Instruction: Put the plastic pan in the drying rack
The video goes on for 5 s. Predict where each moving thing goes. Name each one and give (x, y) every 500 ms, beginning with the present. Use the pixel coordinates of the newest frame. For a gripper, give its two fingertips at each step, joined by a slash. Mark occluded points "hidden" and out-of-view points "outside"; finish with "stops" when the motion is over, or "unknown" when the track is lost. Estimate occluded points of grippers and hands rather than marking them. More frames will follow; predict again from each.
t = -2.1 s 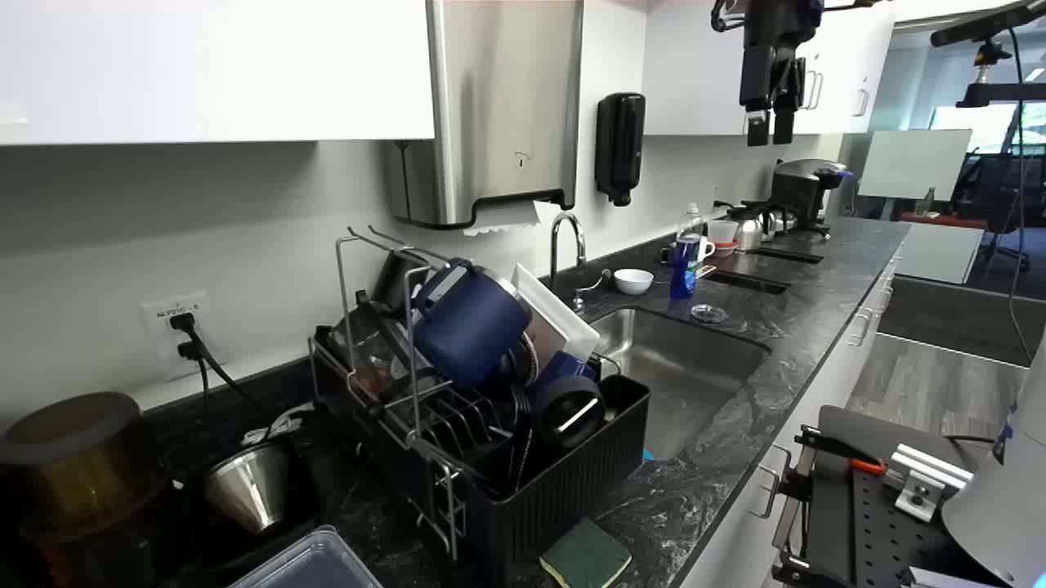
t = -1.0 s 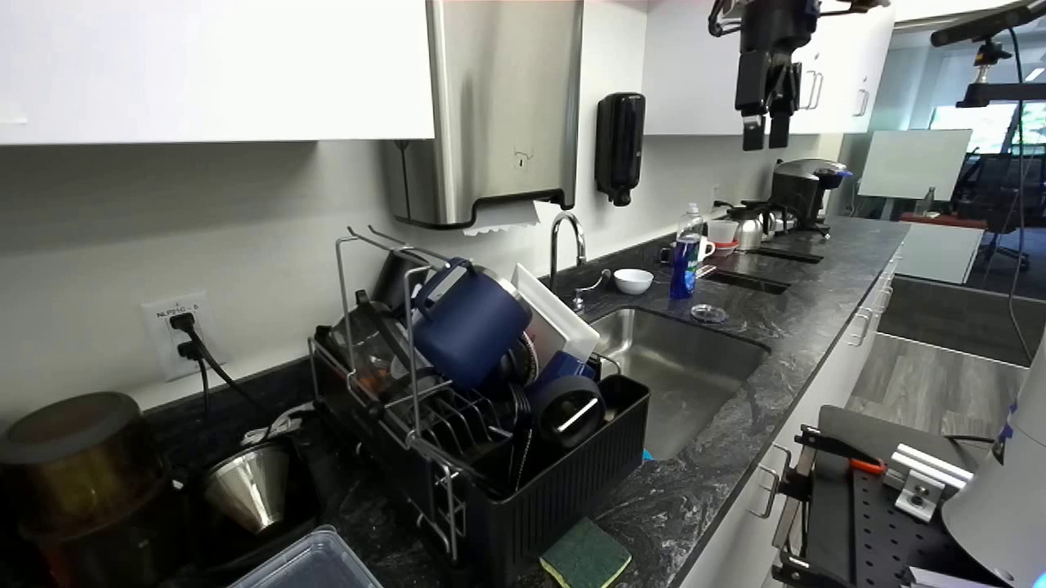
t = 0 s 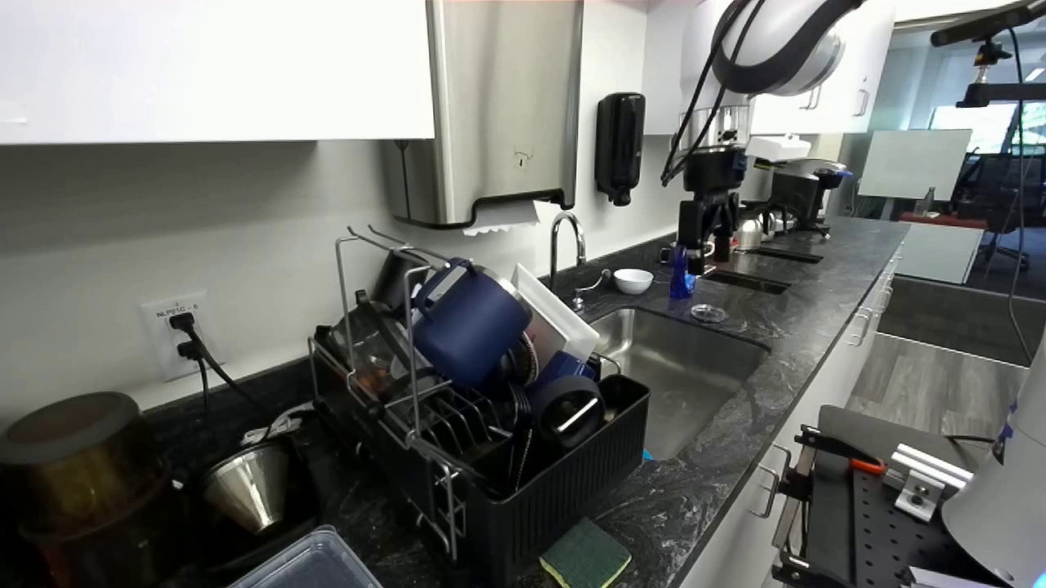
gripper: (719, 260)/(697, 272) (710, 279)/(688, 293) (709, 285)/(686, 299) (686, 360)/(661, 375) (662, 379)/(639, 393) (659, 391)/(636, 406) (646, 393)/(623, 407) (620, 407)/(599, 421) (610, 413)/(590, 426) (602, 416)/(585, 427) (601, 425)/(589, 433)

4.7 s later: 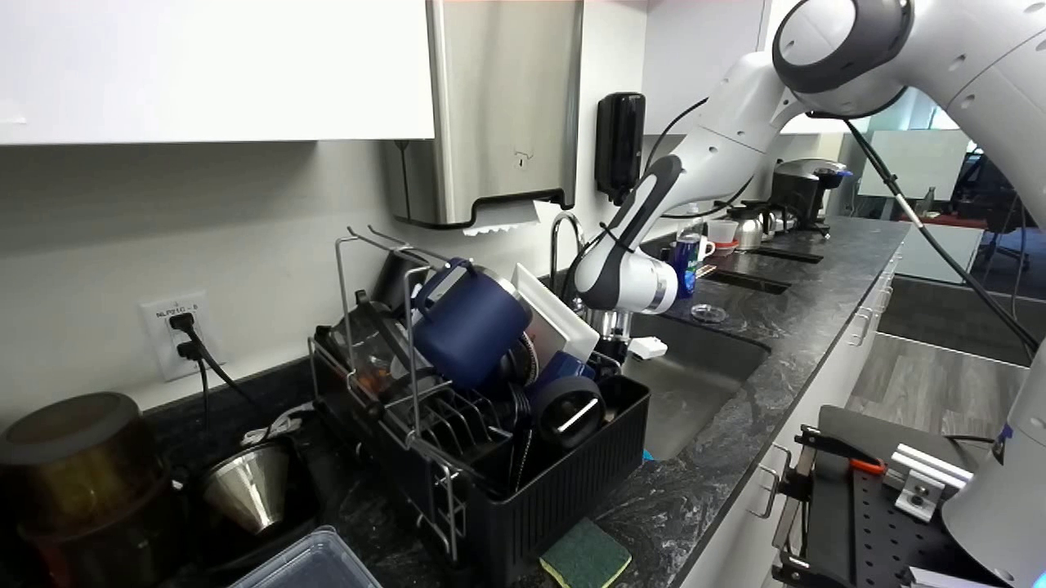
gripper: (601, 418)/(586, 428) (599, 436)/(588, 444) (599, 446)/(590, 459) (591, 439)/(582, 456) (597, 418)/(586, 434) (597, 419)/(583, 434) (596, 420)/(581, 435) (596, 420)/(581, 435) (594, 426)/(578, 441) (588, 430)/(572, 444) (587, 441)/(572, 456)

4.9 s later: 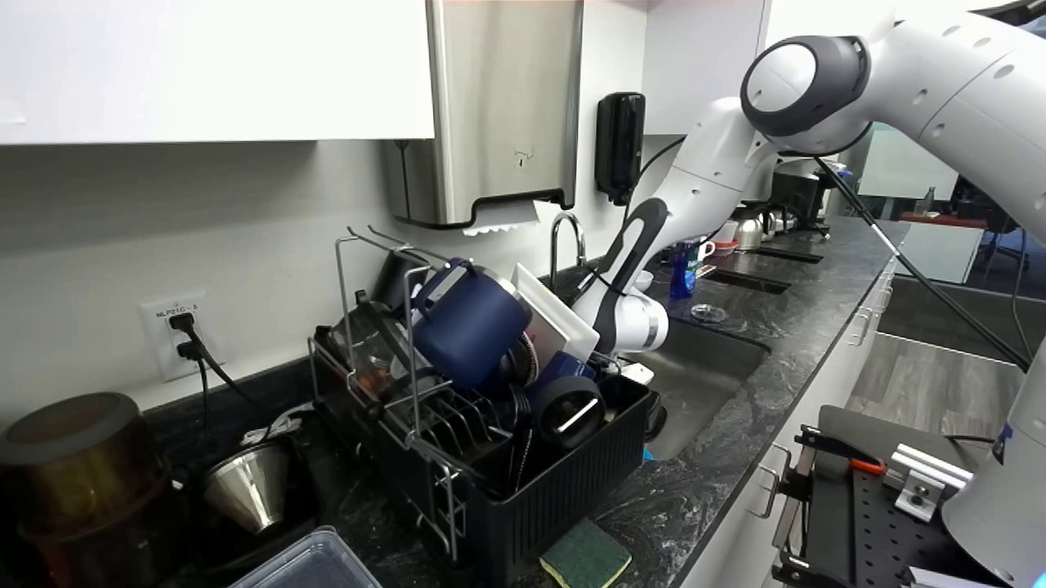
blue plastic pan with green handle: (618, 459) (618, 459) (619, 456) (621, 448) (627, 436) (631, 425) (631, 414) (626, 396) (624, 373) (633, 361) (644, 351)
gripper: (587, 439)/(571, 454) (584, 449)/(575, 458) (582, 448)/(576, 454) (583, 430)/(578, 436) (593, 416)/(588, 423) (594, 401)/(590, 408) (594, 387)/(590, 394) (590, 366)/(587, 373) (584, 344)/(582, 351) (594, 335)/(595, 342) (606, 328)/(611, 335)

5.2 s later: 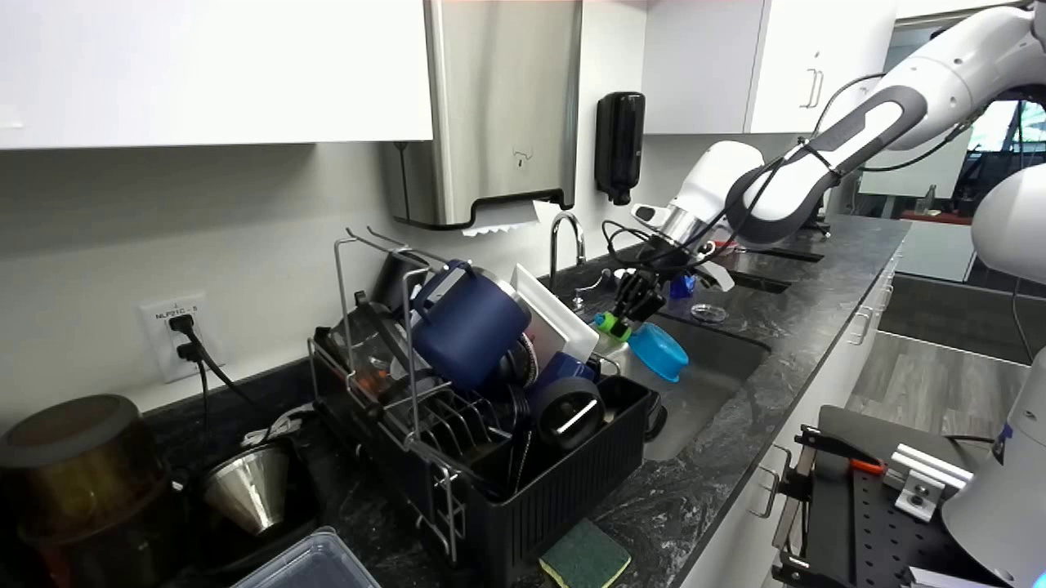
blue plastic pan with green handle: (647, 346) (639, 349) (641, 341) (647, 336) (639, 324) (626, 311) (613, 297) (619, 248) (626, 199) stops
gripper: (608, 325)/(613, 332) (592, 329)/(597, 336) (593, 324)/(598, 331) (600, 319)/(604, 327) (601, 319)/(605, 327) (598, 318)/(602, 326) (567, 275)/(573, 284) (572, 205)/(578, 216) (583, 160)/(591, 171) (585, 176)/(597, 188) (569, 169)/(581, 182)

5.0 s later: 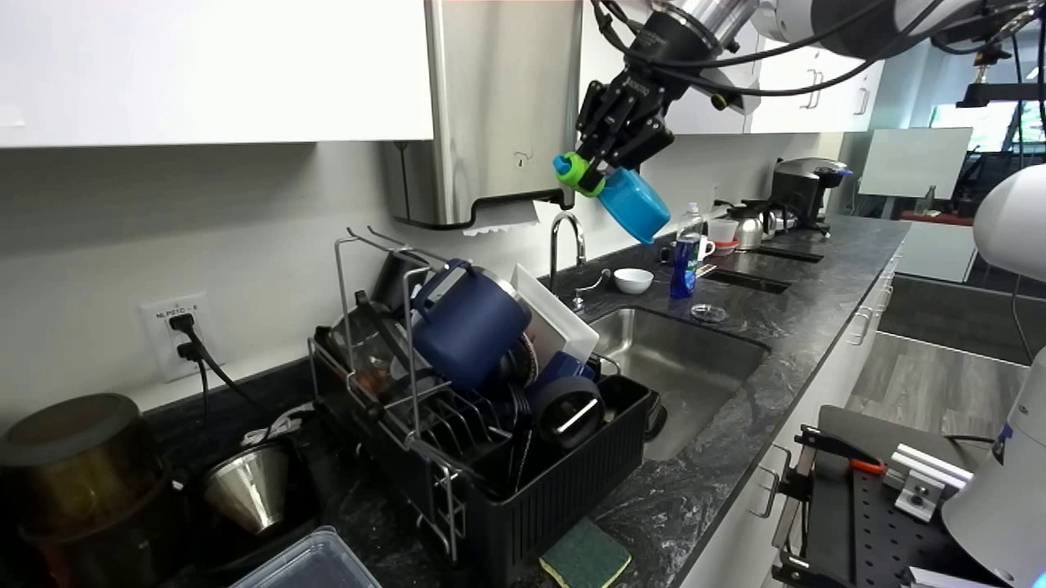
blue plastic pan with green handle: (623, 199) (602, 205) (587, 214) (567, 226) (550, 237) (546, 241) (535, 246) (524, 251) (521, 264) (519, 278) (520, 285)
gripper: (569, 169)/(581, 182) (548, 179)/(559, 191) (530, 190)/(541, 201) (509, 204)/(520, 215) (495, 207)/(506, 218) (494, 210)/(505, 219) (493, 220)/(505, 227) (474, 218)/(486, 225) (461, 222)/(473, 227) (468, 243)/(481, 247) (472, 253)/(485, 256)

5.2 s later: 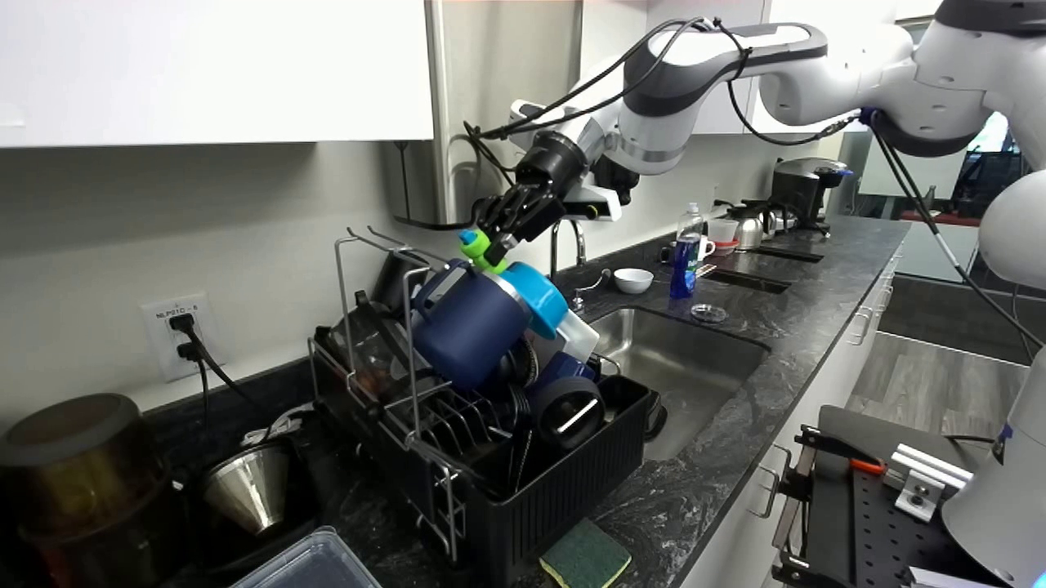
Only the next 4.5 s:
blue plastic pan with green handle: (521, 287) (522, 293) (525, 298) (526, 307) (523, 314) (525, 312) (528, 309) (532, 308) stops
gripper: (473, 256)/(487, 259) (475, 257)/(489, 260) (479, 264)/(492, 267) (477, 272)/(491, 275) (472, 279)/(486, 281) (477, 275)/(491, 276) (480, 274)/(494, 275) (488, 271)/(503, 271) (492, 269)/(508, 267) (493, 266)/(509, 264)

